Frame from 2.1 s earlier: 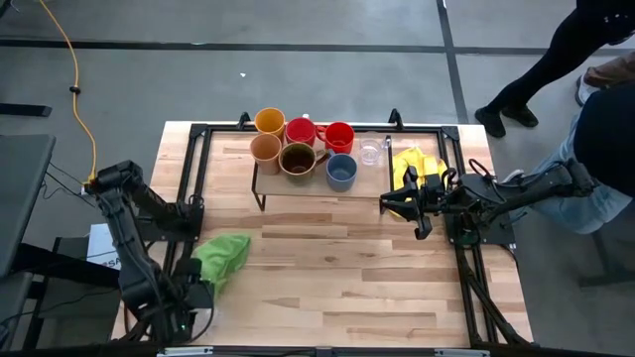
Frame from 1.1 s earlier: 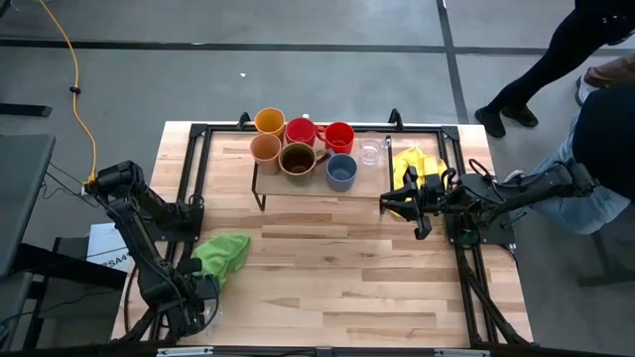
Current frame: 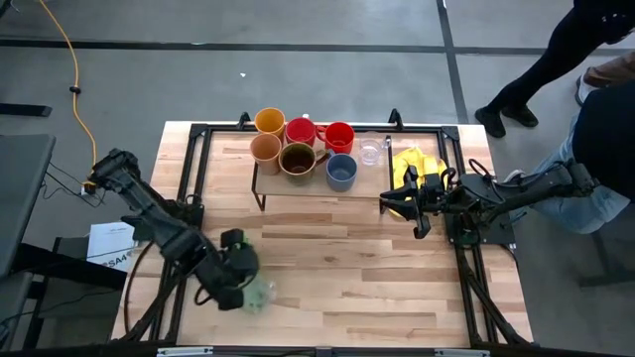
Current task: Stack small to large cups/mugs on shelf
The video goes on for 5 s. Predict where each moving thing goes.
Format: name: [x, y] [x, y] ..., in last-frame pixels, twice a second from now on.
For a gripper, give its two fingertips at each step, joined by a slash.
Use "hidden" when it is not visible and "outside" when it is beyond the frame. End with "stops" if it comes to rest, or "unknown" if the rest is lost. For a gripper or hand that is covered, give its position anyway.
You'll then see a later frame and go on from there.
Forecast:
clear plastic cup: [260, 292] [262, 283] [243, 259] [254, 261] [268, 276] stops
green cloth: [244, 278] [247, 280] [239, 272] [230, 273] [231, 275] [232, 276] [233, 276] [231, 272] [226, 263] [221, 255] [218, 252]
robot's left gripper: [252, 276]/[252, 276] [257, 272]/[257, 272] [213, 235]/[213, 235] [257, 245]/[257, 245] [268, 263]/[268, 263] [267, 258]/[268, 263] [262, 252]/[263, 263] [242, 241]/[244, 249] [244, 262]/[244, 262] [230, 252]/[230, 252] [230, 245]/[230, 245]

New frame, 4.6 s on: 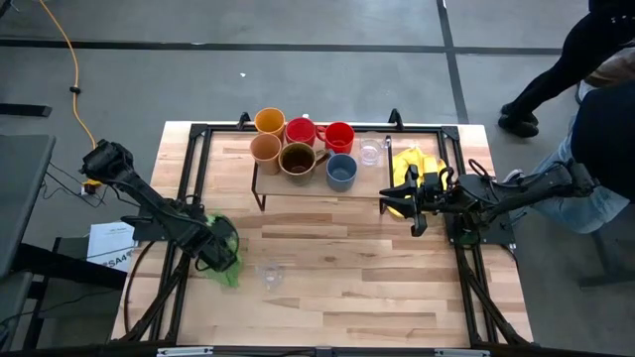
clear plastic cup: [270, 275] [270, 275] [270, 275] [270, 275] [269, 274] [268, 274] [265, 270] [262, 266] [307, 252] [339, 257] [352, 263]
robot's left gripper: [222, 245]/[222, 245] [235, 244]/[235, 244] [256, 257]/[258, 267] [263, 249]/[269, 266] [261, 255]/[265, 267] [263, 260]/[266, 270] [265, 264]/[265, 264] [266, 256]/[266, 256] [296, 226]/[296, 226] [336, 243]/[336, 243] [347, 253]/[347, 253]
robot's right gripper: [379, 198]/[379, 193] [380, 198]/[379, 192] [380, 198]/[379, 192] [380, 198]/[379, 192] [380, 198]/[379, 193] [379, 198]/[379, 193] [379, 198]/[379, 193] [380, 198]/[379, 192] [376, 216]/[375, 211] [380, 218]/[379, 211] [382, 216]/[381, 209]

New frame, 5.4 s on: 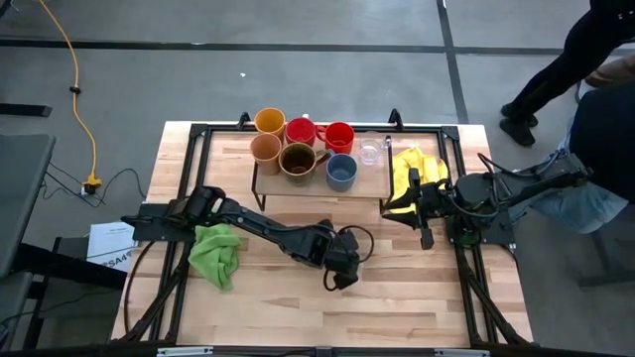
clear plastic cup: [348, 263] [348, 259] [347, 256] [347, 255] [347, 255] [347, 255] [347, 255] [347, 255] [348, 255] [348, 254] [361, 253]
robot's left gripper: [346, 253]/[346, 253] [343, 243]/[343, 243] [342, 241]/[344, 244] [330, 233]/[336, 244] [321, 221]/[326, 233] [277, 208]/[273, 218] [263, 204]/[260, 212] stops
robot's right gripper: [382, 216]/[381, 209] [382, 216]/[381, 209] [382, 216]/[381, 209] [382, 216]/[381, 209] [382, 216]/[381, 209] [379, 214]/[379, 208] [377, 212]/[376, 206] [355, 238]/[359, 232] [352, 248]/[360, 243] [353, 251]/[360, 247] [367, 246]/[368, 246]

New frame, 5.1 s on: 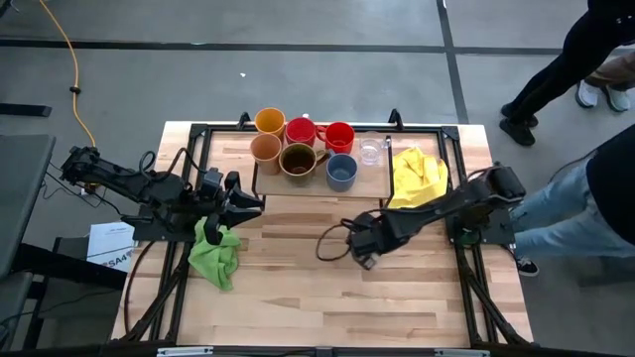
clear plastic cup: [364, 253] [392, 248] [398, 230] [385, 172] [372, 169] [370, 173] stops
robot's left gripper: [264, 205]/[262, 213] [264, 203]/[262, 211] [264, 203]/[262, 211] [264, 203]/[262, 211] [264, 203]/[262, 211] [264, 203]/[262, 211] [264, 203]/[262, 211] [264, 203]/[262, 211] [264, 203]/[262, 211] [264, 202]/[262, 210] [265, 190]/[265, 198]
robot's right gripper: [375, 244]/[375, 243] [409, 240]/[409, 240] [406, 221]/[406, 221] [399, 164]/[399, 164] [387, 165]/[387, 165] [383, 166]/[383, 166] [383, 166]/[383, 166] [381, 167]/[384, 164] [384, 163]/[388, 160] [411, 150]/[414, 147] [394, 182]/[395, 179]

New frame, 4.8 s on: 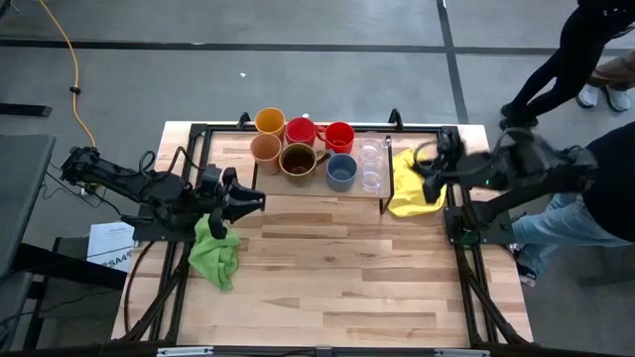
robot's left gripper: [264, 196]/[263, 204] [264, 151]/[265, 158] [265, 163]/[265, 164] [260, 173]/[260, 173] [254, 168]/[254, 168] [254, 168]/[254, 168] [254, 167]/[254, 167] [254, 167]/[254, 167] [256, 179]/[256, 179] [238, 183]/[238, 183] [244, 198]/[244, 198]
robot's right gripper: [411, 166]/[413, 163] [392, 175]/[392, 171] [398, 179]/[399, 178] [402, 183]/[402, 183] [407, 187]/[407, 187] [411, 190]/[411, 190] [398, 198]/[398, 198] [398, 204]/[398, 204] stops

